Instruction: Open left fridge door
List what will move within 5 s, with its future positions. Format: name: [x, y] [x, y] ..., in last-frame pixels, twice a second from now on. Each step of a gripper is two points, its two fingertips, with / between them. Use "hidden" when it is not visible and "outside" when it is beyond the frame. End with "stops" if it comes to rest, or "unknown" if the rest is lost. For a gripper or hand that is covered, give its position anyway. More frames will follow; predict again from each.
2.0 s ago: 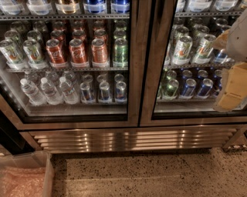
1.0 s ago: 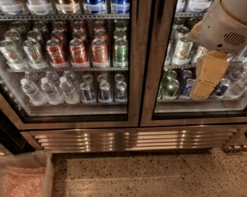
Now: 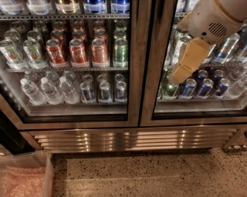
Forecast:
robot gripper: [172, 81]/[178, 27] [169, 80]/[176, 25] [158, 76]/[167, 23] [144, 71]/[152, 16] [142, 70]/[148, 16] [138, 67]/[144, 16] [140, 66]/[146, 16] [145, 63]/[154, 12] [141, 62]/[150, 11] [138, 60]/[149, 10] [136, 58]/[148, 9]

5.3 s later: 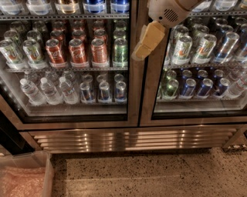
robot gripper: [134, 57]/[148, 8] [133, 55]/[148, 9] [132, 46]/[147, 12] [134, 36]/[147, 16] [135, 33]/[147, 17] [136, 32]/[147, 17] [138, 31]/[148, 16] [139, 29]/[148, 15] stops

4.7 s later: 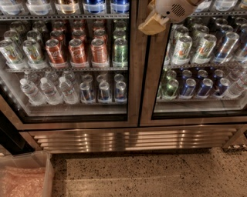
robot gripper: [139, 28]/[148, 15] [140, 29]/[148, 15] [140, 29]/[147, 16] [140, 29]/[147, 16] [140, 30]/[147, 17] [140, 30]/[147, 17] [140, 30]/[147, 17] [140, 31]/[147, 17] [140, 32]/[147, 18] [139, 34]/[147, 20] [139, 35]/[147, 21]

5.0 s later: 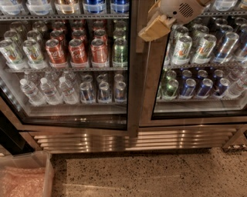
steel-framed glass fridge door: [73, 67] [73, 68] [73, 70] [73, 69] [73, 69] [72, 70] [72, 71] [71, 72] [71, 73] [71, 74] [69, 76]
robot gripper: [139, 35]/[147, 21] [141, 35]/[148, 23] [140, 42]/[146, 29] [139, 41]/[146, 28] [139, 41]/[146, 28] [139, 43]/[146, 30] [139, 45]/[145, 32] [161, 44]/[164, 33] [183, 43]/[184, 33] [202, 41]/[200, 32] [214, 36]/[212, 26]

